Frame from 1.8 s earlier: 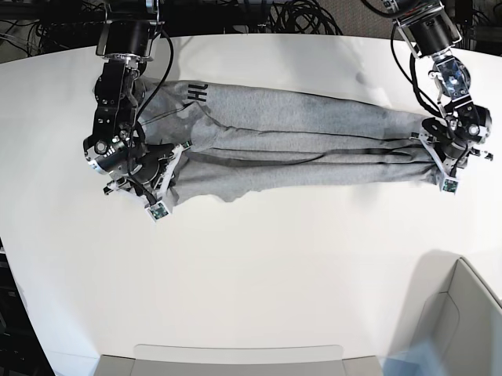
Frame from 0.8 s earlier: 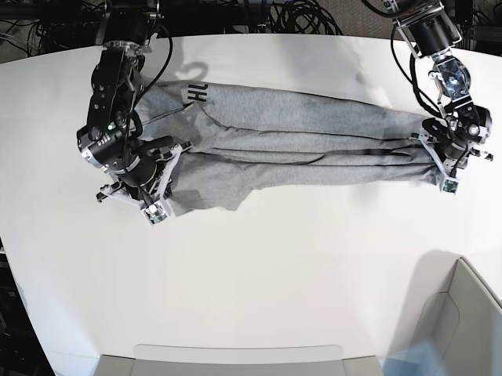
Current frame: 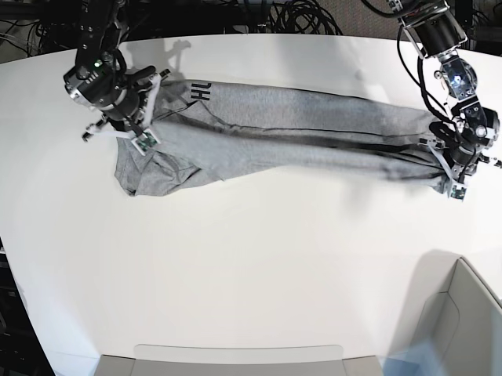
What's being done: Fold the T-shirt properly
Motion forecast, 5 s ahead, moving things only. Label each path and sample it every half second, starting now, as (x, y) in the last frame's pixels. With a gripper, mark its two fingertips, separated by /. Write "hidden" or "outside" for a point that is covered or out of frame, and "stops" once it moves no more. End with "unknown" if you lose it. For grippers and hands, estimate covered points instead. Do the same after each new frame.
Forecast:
grey T-shirt with black lettering: (254, 134) (249, 132) (249, 131) (249, 131) (249, 131) (250, 134) (252, 140) (260, 143) (274, 145) (281, 142) (283, 142)
robot's left gripper: (444, 167)/(442, 166) (442, 143)/(429, 136) (457, 157)/(437, 146) (470, 154)/(447, 147) (463, 150)/(437, 141) (426, 142)/(403, 134) (388, 145)/(385, 144) (427, 155)/(425, 154) (453, 155)/(450, 155) (480, 169)/(477, 168) (437, 166)/(434, 164)
robot's right gripper: (144, 125)/(143, 125) (132, 104)/(132, 104) (126, 105)/(125, 105) (126, 101)/(126, 102) (126, 104)/(126, 104) (125, 106)/(125, 106) (124, 109)/(124, 110) (132, 112)/(125, 116) (131, 115)/(108, 126) (122, 119)/(98, 130) (122, 121)/(98, 132)

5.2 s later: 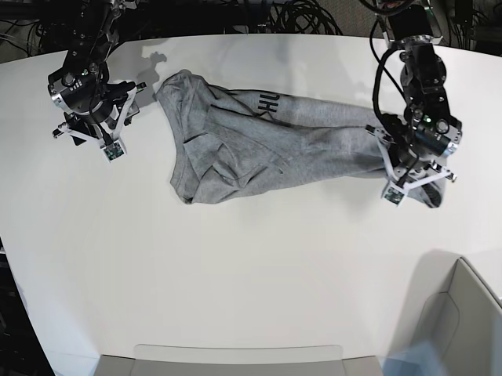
grey T-shirt with black lettering: (283, 143) (279, 142) (275, 141) stops
robot's left gripper: (394, 161)/(392, 159) (347, 153)/(345, 151) (334, 163)/(319, 147) (390, 157)/(390, 157) (377, 147)/(377, 146) (308, 129)/(308, 128) (346, 144)/(346, 144) (349, 135)/(349, 135) (353, 137)/(353, 136) stops
robot's right gripper: (122, 122)/(98, 132) (122, 119)/(99, 129) (124, 118)/(100, 128) (124, 119)/(101, 129) (125, 118)/(102, 128) (125, 119)/(102, 129) (140, 145)/(115, 153) (184, 143)/(165, 151) (188, 138)/(170, 142) (167, 145)/(149, 147) (179, 137)/(162, 138)

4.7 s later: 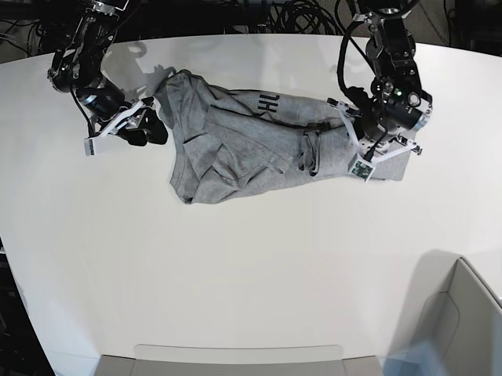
grey T-shirt with black lettering: (273, 139) (274, 140) (273, 143) (263, 151) (249, 161) (234, 172) (231, 172) (231, 172) (232, 172) (238, 172) (245, 172)
robot's left gripper: (354, 137)/(353, 136) (353, 136)/(353, 136) (353, 133)/(353, 133) (371, 131)/(371, 131) (394, 125)/(394, 125) (393, 122)/(392, 122) (395, 121)/(395, 121) (395, 121)/(395, 121) (395, 121)/(395, 121) stops
robot's right gripper: (160, 142)/(143, 142) (197, 135)/(179, 138) (214, 148)/(207, 150) (119, 164)/(116, 164) (122, 193)/(118, 193) (220, 197)/(216, 198) (245, 188)/(234, 189) (258, 213)/(251, 214) (301, 218)/(294, 220) (227, 177)/(219, 177) (272, 183)/(265, 186)

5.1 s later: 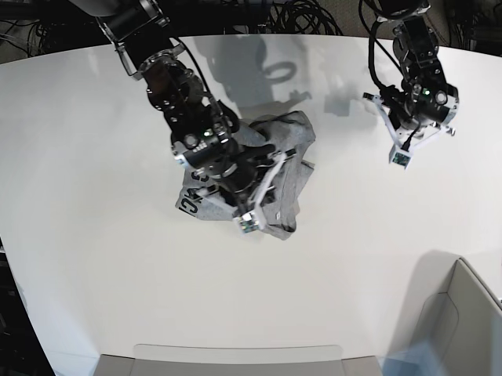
grey T-shirt with black lettering: (245, 172) (245, 172) (244, 172) (255, 187) (257, 190) (262, 191) (276, 194) (347, 209) (387, 206) stops
robot's left gripper: (390, 121)/(390, 121) (305, 160)/(305, 160) (268, 139)/(268, 139) (291, 192)/(290, 192) (307, 224)/(306, 224) (245, 179)/(245, 179) (239, 159)/(239, 159) (336, 172)/(336, 172) (394, 233)/(394, 233) (401, 124)/(400, 124) (380, 41)/(380, 41)
robot's right gripper: (268, 198)/(261, 201) (165, 204)/(158, 204) (176, 179)/(170, 181) (246, 128)/(240, 131) (152, 154)/(148, 155) (113, 142)/(113, 142) (115, 134)/(115, 134) (116, 132)/(116, 132) (114, 159)/(113, 159) (131, 93)/(131, 93) (135, 27)/(134, 27)

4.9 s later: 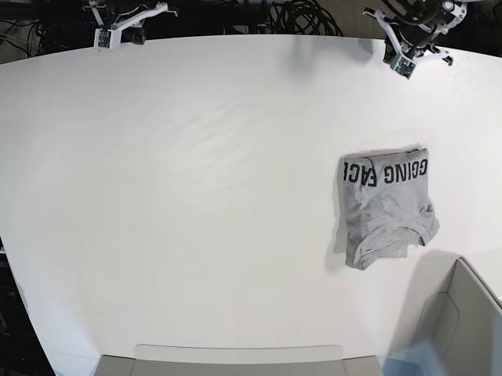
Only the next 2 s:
robot's left gripper: (381, 50)/(381, 50) outside outside outside unknown
robot's right gripper: (135, 39)/(134, 39) (156, 1)/(155, 1) (151, 2)/(150, 2) (103, 5)/(103, 5) unknown

